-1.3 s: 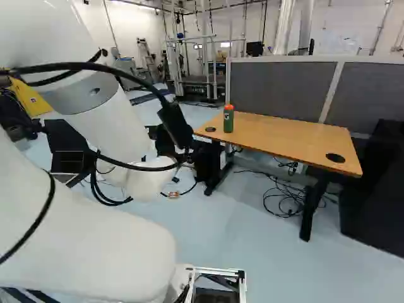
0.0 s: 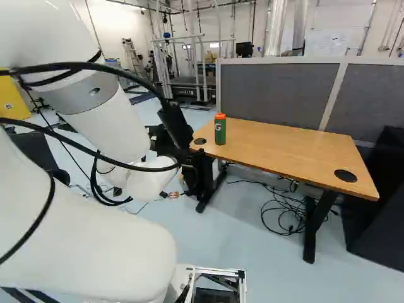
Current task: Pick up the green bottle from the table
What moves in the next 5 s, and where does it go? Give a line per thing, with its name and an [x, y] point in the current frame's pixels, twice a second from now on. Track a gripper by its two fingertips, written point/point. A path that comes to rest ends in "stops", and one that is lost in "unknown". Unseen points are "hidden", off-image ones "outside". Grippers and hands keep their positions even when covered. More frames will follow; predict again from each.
green bottle with orange cap: [220, 129] [213, 133] [205, 138] [197, 142] [197, 142] [197, 142] [197, 142] [197, 142] [197, 142] [195, 141] [193, 139]
black robot gripper: [172, 148]/[203, 153] [174, 147]/[204, 151] [176, 146]/[205, 149] [177, 145]/[206, 148] [179, 144]/[206, 147] [181, 142]/[207, 146] [183, 142]/[207, 146] [184, 143]/[208, 146] [187, 143]/[207, 146] [188, 143]/[203, 146] [187, 141]/[201, 144]

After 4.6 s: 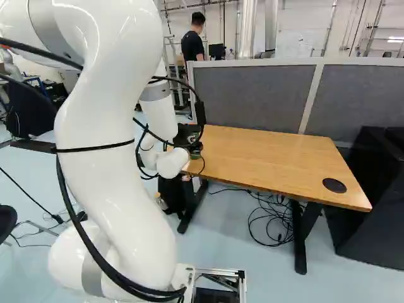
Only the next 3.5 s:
green bottle with orange cap: [194, 141] [193, 139] [189, 141] [185, 142] [183, 144] [184, 145] stops
black robot gripper: [188, 143]/[202, 146] [186, 141]/[201, 143] [183, 143]/[198, 145] [179, 145]/[195, 147] [176, 146]/[193, 149] [177, 148]/[194, 150] stops

